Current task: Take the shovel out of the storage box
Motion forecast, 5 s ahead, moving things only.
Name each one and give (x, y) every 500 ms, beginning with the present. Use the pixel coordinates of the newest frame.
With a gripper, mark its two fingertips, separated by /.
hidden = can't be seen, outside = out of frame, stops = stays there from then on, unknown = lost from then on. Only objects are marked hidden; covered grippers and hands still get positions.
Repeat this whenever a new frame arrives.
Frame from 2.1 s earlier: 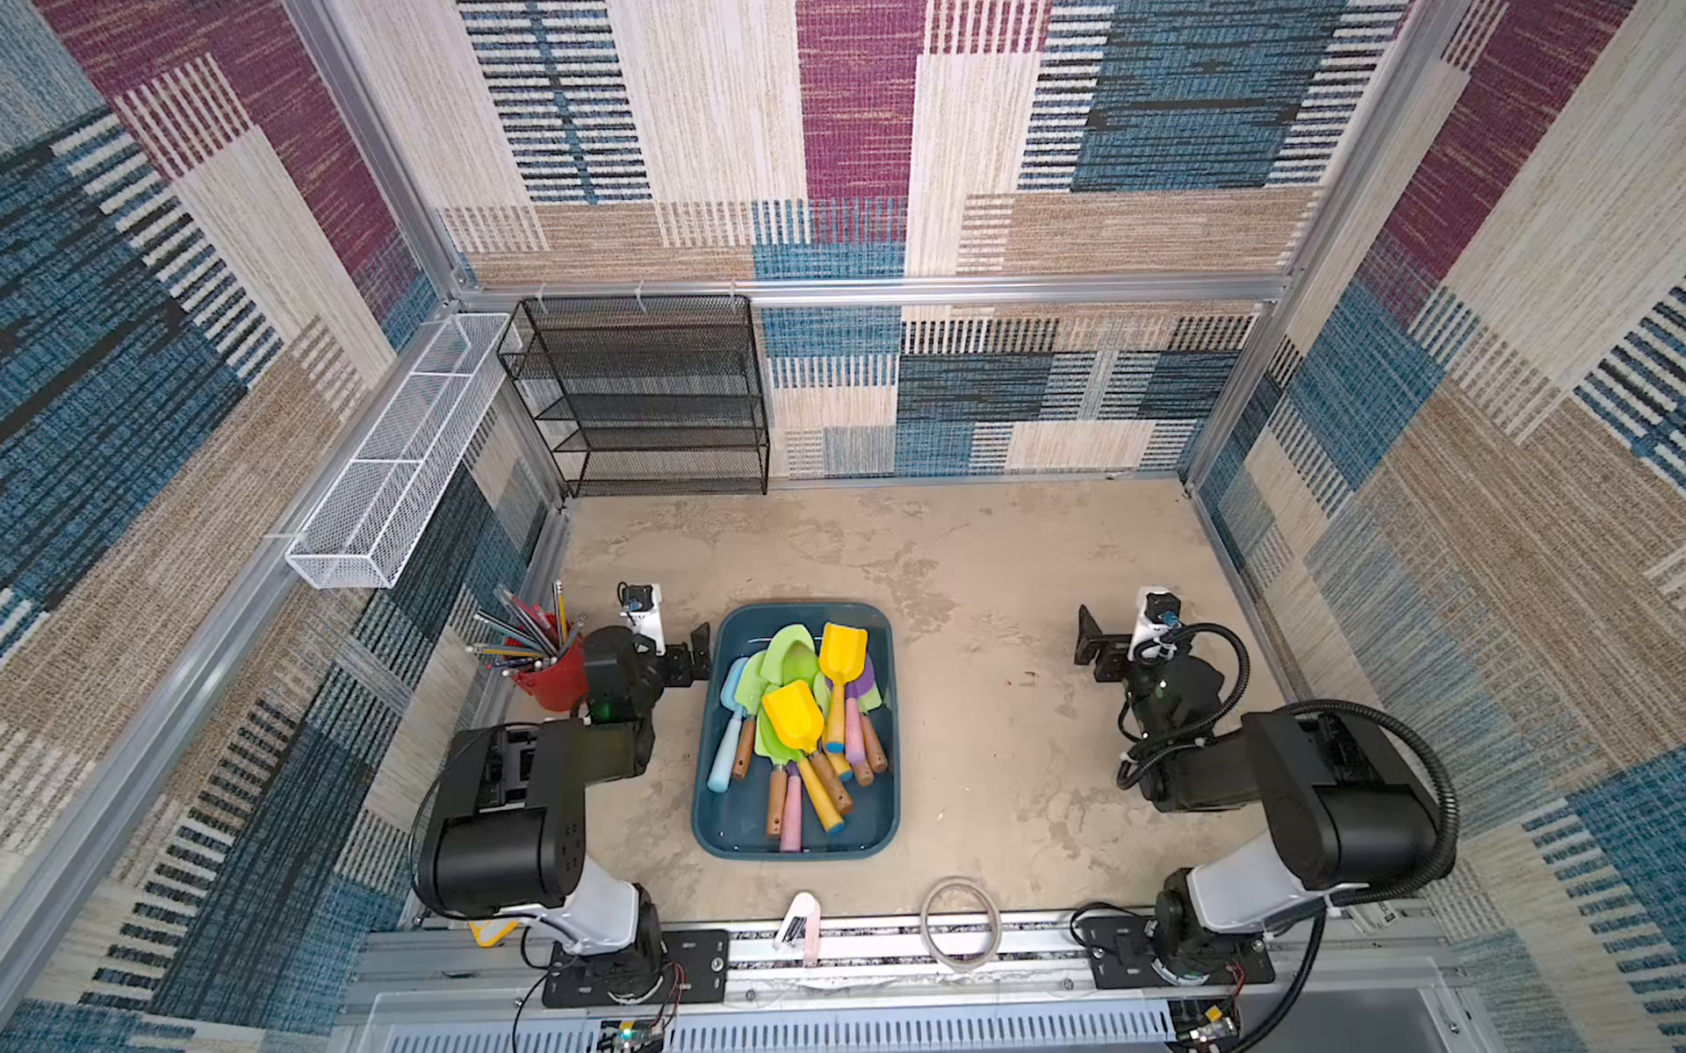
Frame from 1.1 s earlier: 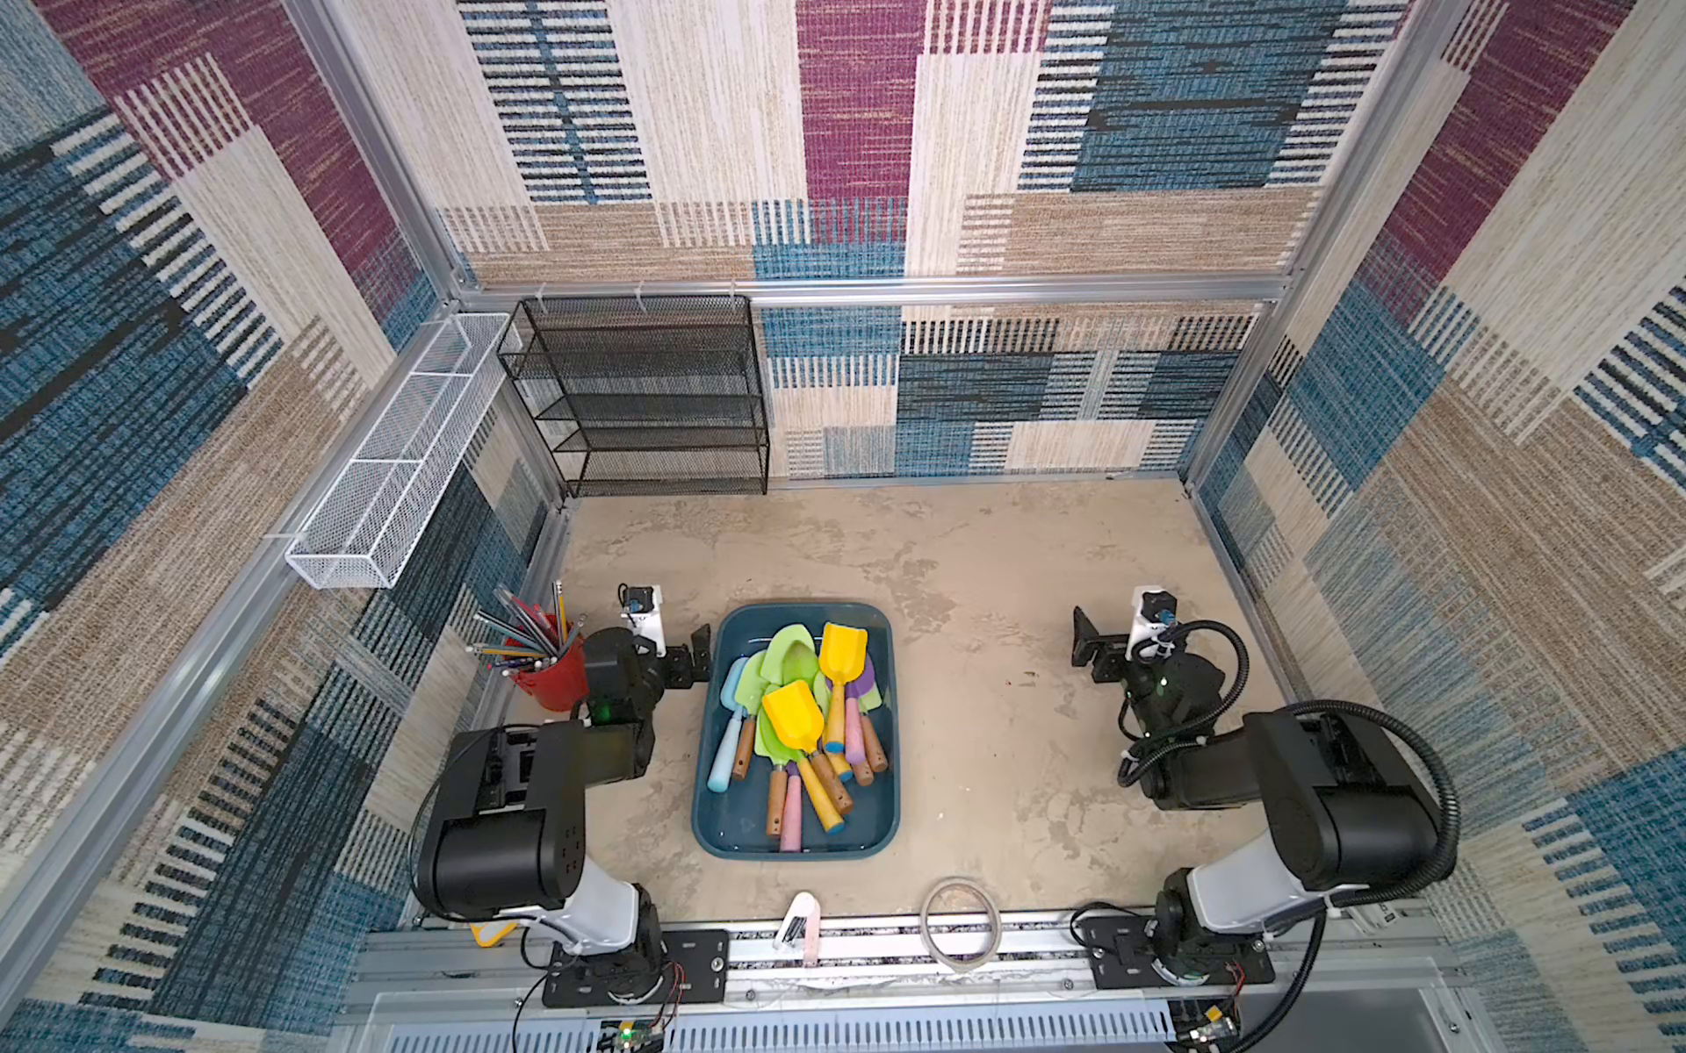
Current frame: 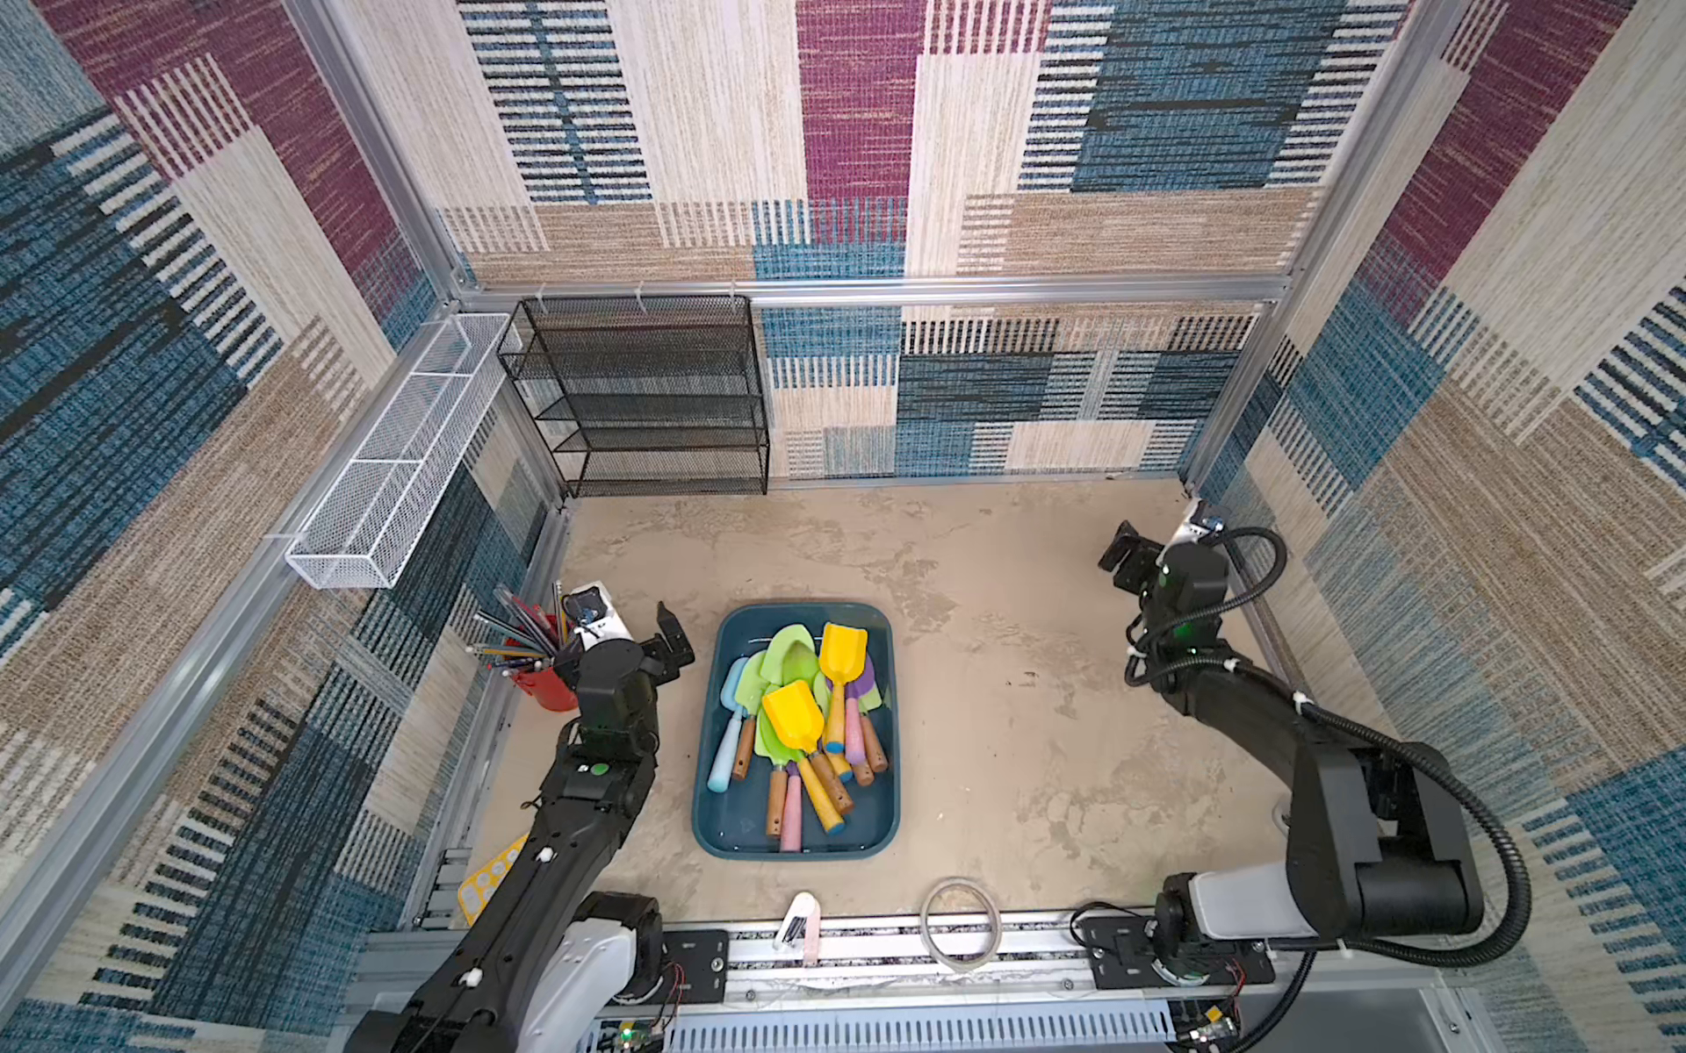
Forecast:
robot's left gripper: (589, 633)/(661, 606) (670, 638)/(731, 621) (730, 701)/(770, 694) (796, 749)/(832, 745) (812, 771)/(848, 771) (816, 781)/(850, 784) (800, 790)/(823, 793) (795, 798)/(816, 801) (792, 804)/(803, 804) (780, 781)/(794, 780) (792, 768)/(806, 765)
robot's right gripper: (1124, 524)/(1188, 550) (1048, 558)/(1107, 580) (958, 626)/(1010, 627) (947, 664)/(996, 660) (950, 682)/(1000, 678) (953, 697)/(1001, 692) (950, 699)/(997, 695) (945, 703)/(992, 699) (945, 697)/(992, 693) (935, 678)/(979, 672) (888, 702)/(923, 691)

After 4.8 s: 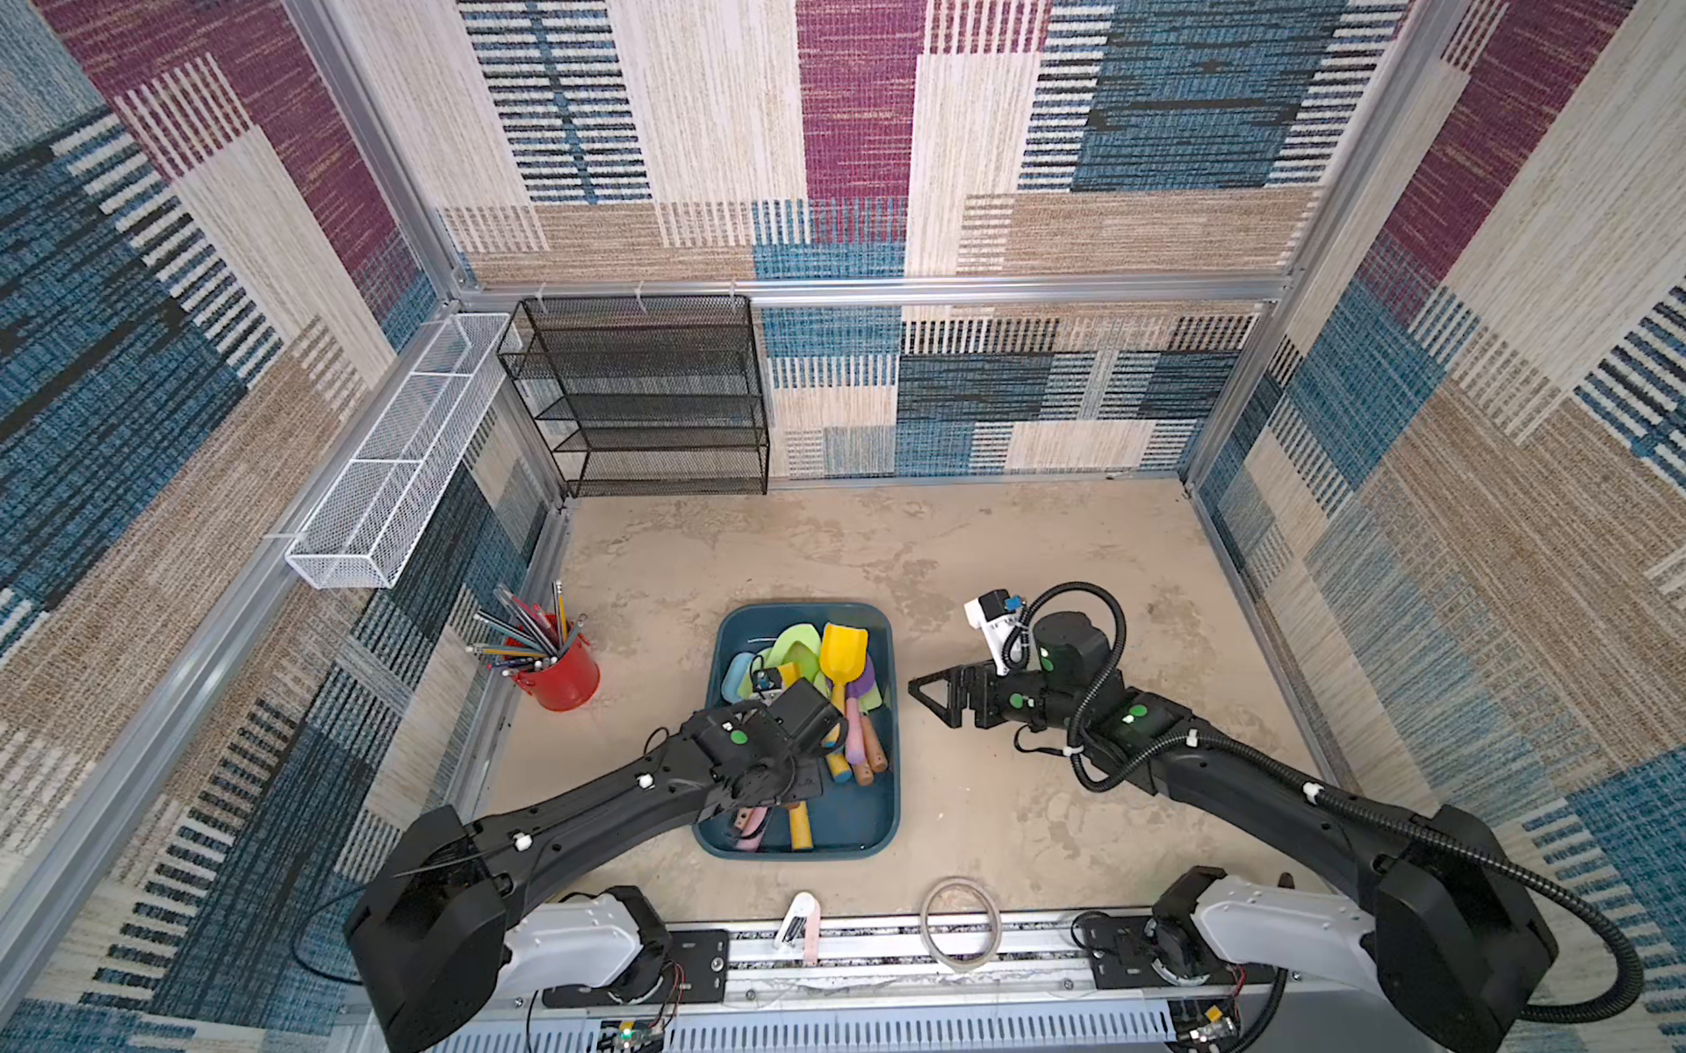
yellow shovel with wooden handle: (788, 724) (800, 710) (810, 703) (819, 703) (822, 688) (824, 680) (827, 668) (830, 656) (856, 603) (902, 585) (917, 594)
robot's left gripper: (785, 776)/(798, 774) (796, 763)/(809, 760) (813, 754)/(824, 751) (816, 752)/(827, 748) (821, 732)/(829, 729) (823, 730)/(830, 727) (828, 726)/(835, 723) (796, 710)/(824, 699) (761, 740)/(798, 729) (766, 776)/(806, 771) (768, 793)/(809, 787)
robot's right gripper: (909, 689)/(948, 679) (867, 706)/(901, 694) (850, 715)/(877, 705) (841, 718)/(859, 712) (833, 726)/(846, 726) (817, 707)/(824, 713) (819, 695)/(820, 700) (827, 678)/(827, 681) (855, 623)/(863, 624) (902, 608)/(915, 607) (920, 618)/(933, 617)

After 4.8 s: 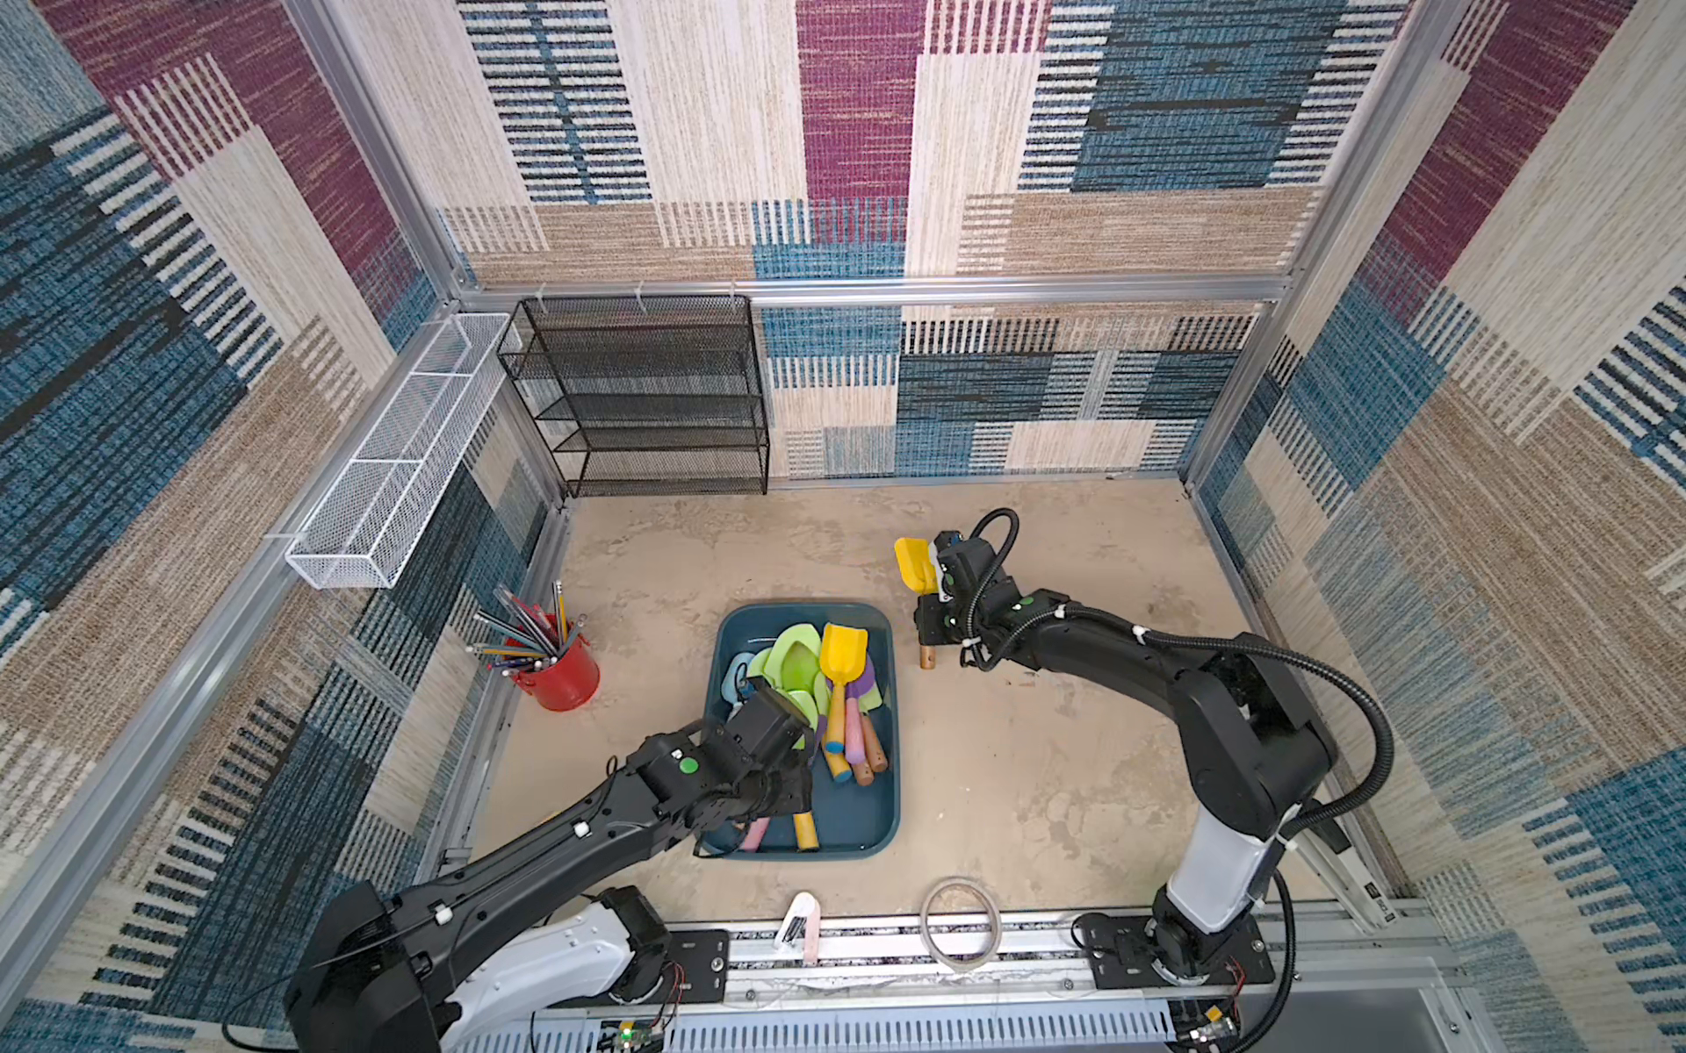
robot's left gripper: (769, 786)/(809, 781) (770, 799)/(811, 794) (771, 807)/(813, 803) (776, 810)/(820, 805) (782, 814)/(824, 809) (782, 825)/(823, 820) (780, 820)/(817, 817) (788, 806)/(813, 804) (796, 804)/(811, 802) (786, 807)/(802, 804) (771, 789)/(786, 785)
robot's right gripper: (918, 615)/(931, 614) (913, 618)/(927, 618) (901, 610)/(916, 609) (895, 609)/(932, 607) (915, 594)/(953, 593) (921, 586)/(956, 585) (931, 588)/(965, 587) (935, 593)/(965, 592) (938, 592)/(966, 591) (937, 590)/(964, 590) (919, 602)/(945, 600)

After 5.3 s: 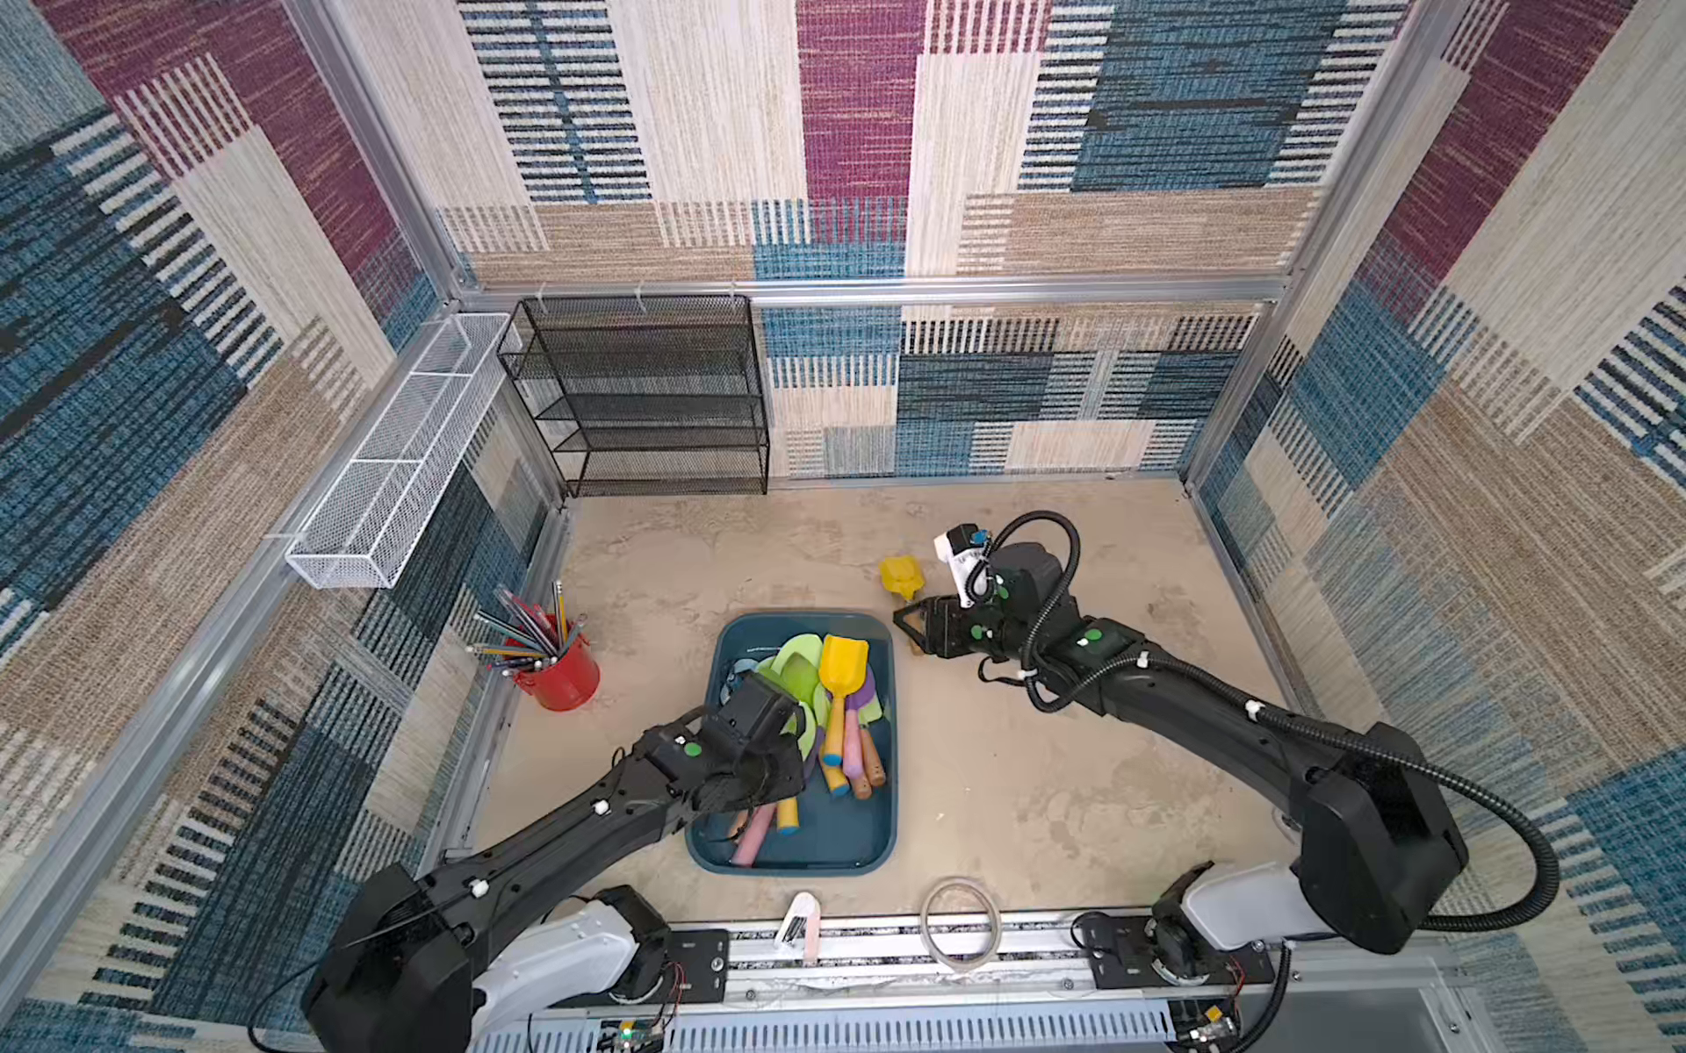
green shovel with yellow handle: (782, 748) (792, 724) (801, 715) (804, 709) (804, 703) (808, 702) (812, 701) (820, 695) (836, 682) (852, 669) (890, 635)
robot's left gripper: (783, 776)/(797, 771) (801, 755)/(814, 751) (815, 746)/(826, 741) (821, 738)/(830, 733) (824, 728)/(830, 723) (833, 722)/(837, 718) (835, 724)/(838, 719) (836, 728)/(840, 722) (821, 741)/(837, 727) (781, 743)/(814, 725) (749, 765)/(793, 746)
robot's right gripper: (897, 616)/(921, 612) (875, 642)/(896, 640) (861, 669)/(877, 667) (854, 690)/(868, 691) (847, 711)/(857, 714) (828, 700)/(832, 707) (811, 700)/(813, 706) (811, 705)/(811, 708) (813, 702)/(814, 705) (839, 674)/(841, 676) (885, 616)/(891, 619)

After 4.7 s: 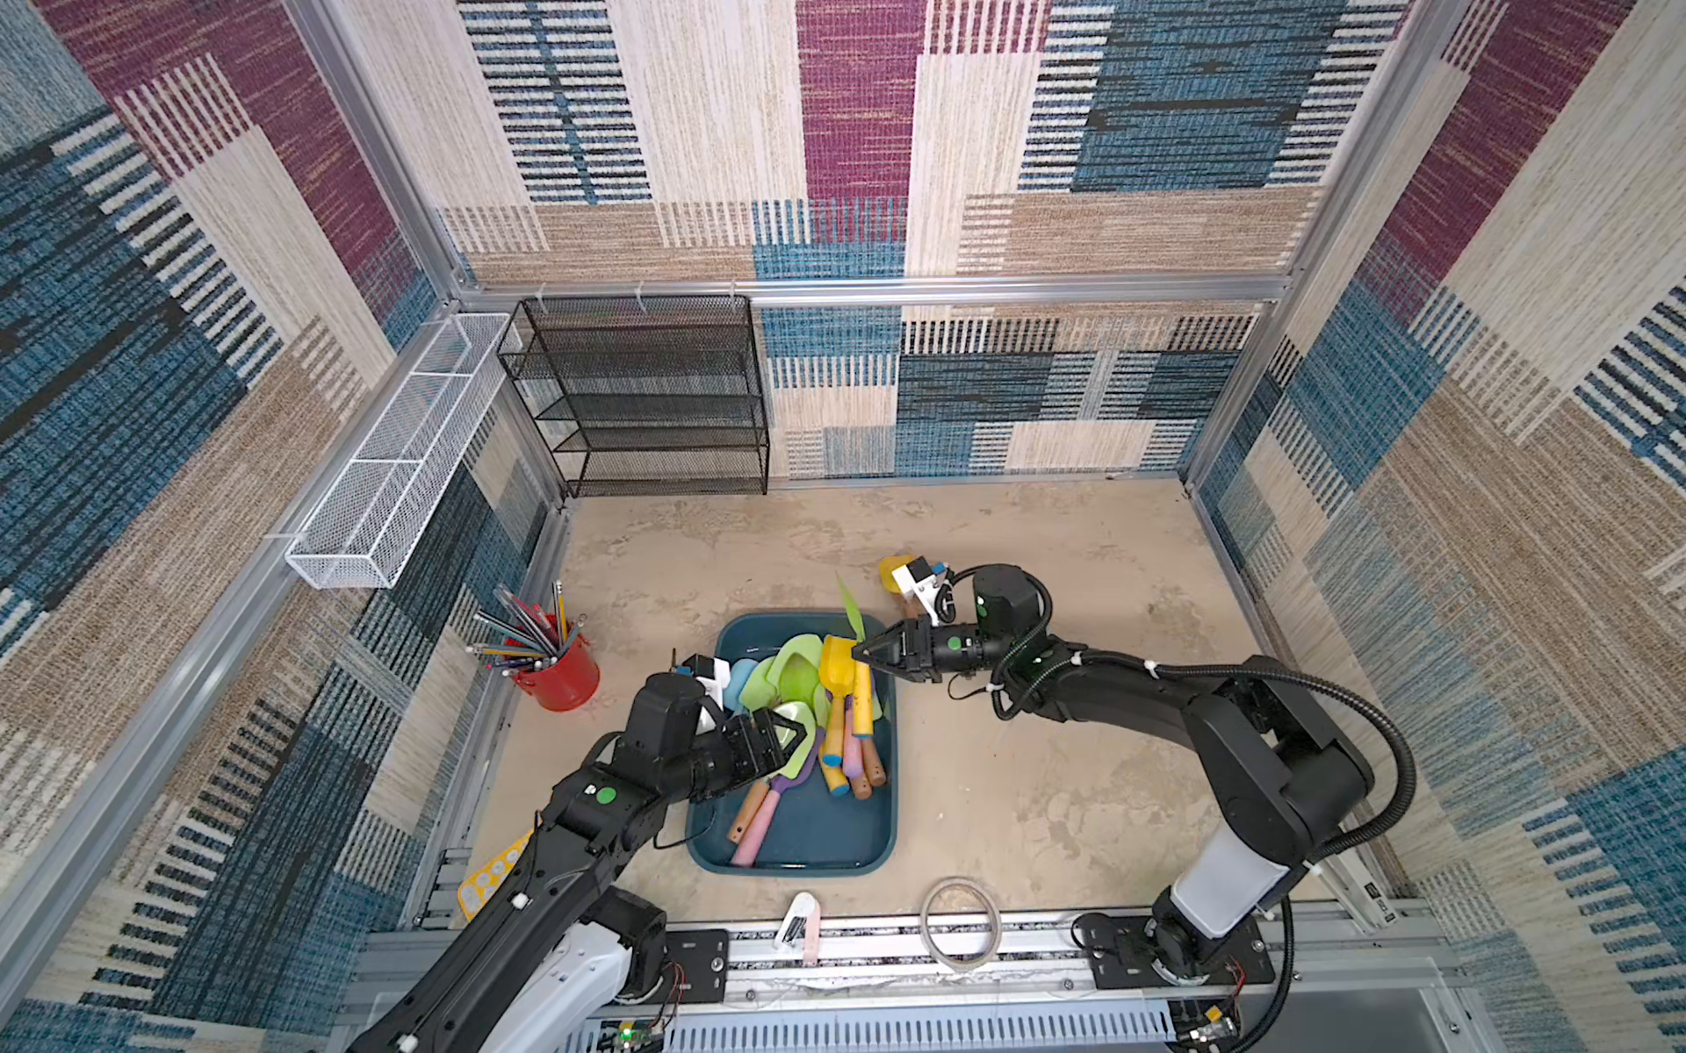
green shovel with yellow handle: (859, 663) (912, 616) (948, 588) stops
robot's left gripper: (765, 752)/(803, 731) (740, 775)/(785, 758) (745, 772)/(789, 760) (754, 766)/(798, 754) (759, 764)/(805, 752) (771, 750)/(816, 740) (802, 737)/(843, 735) (806, 743)/(845, 749) (816, 743)/(843, 749) (820, 740)/(837, 745) (792, 732)/(811, 736)
robot's right gripper: (854, 653)/(857, 655) (915, 604)/(921, 606) (947, 597)/(956, 598) (944, 591)/(953, 593) (934, 583)/(950, 585) (940, 572)/(963, 575) (951, 588)/(975, 591) (959, 611)/(983, 613) (958, 617)/(981, 619) (958, 615)/(980, 617) (927, 617)/(949, 617)

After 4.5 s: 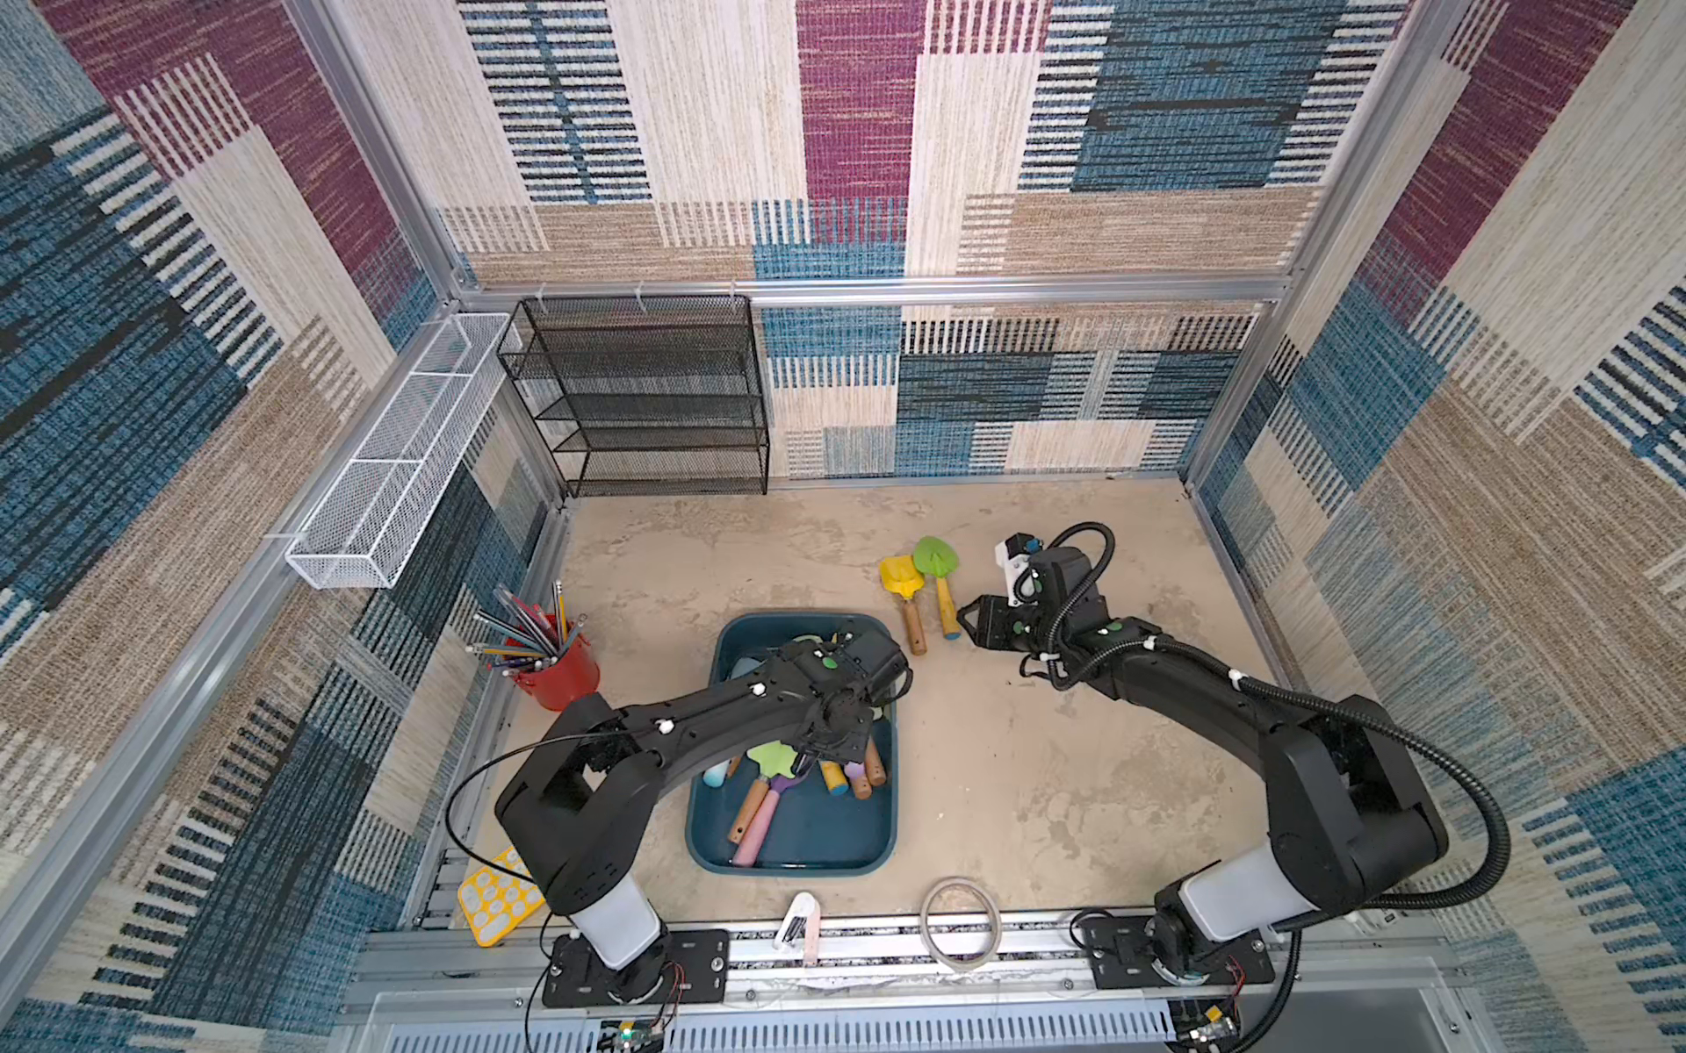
yellow shovel with yellow handle: (840, 703) (820, 688) (800, 673) (780, 658) (800, 649) (808, 645) (809, 645) (813, 640) (836, 624) (889, 605) (950, 588)
robot's left gripper: (820, 740)/(837, 745) (792, 732)/(811, 736) (763, 726)/(780, 721) (787, 719)/(798, 711) (809, 705)/(816, 696) (814, 709)/(820, 700) (816, 713)/(822, 705) (803, 723)/(823, 701) (756, 737)/(793, 717) (728, 767)/(773, 747) (731, 785)/(780, 774)
robot's right gripper: (958, 615)/(980, 617) (927, 617)/(949, 617) (870, 640)/(891, 641) (832, 670)/(842, 675) (813, 667)/(820, 675) (800, 660)/(801, 669) (797, 658)/(796, 662) (799, 656)/(798, 660) (822, 637)/(823, 640) (875, 609)/(879, 612) (946, 592)/(952, 594)

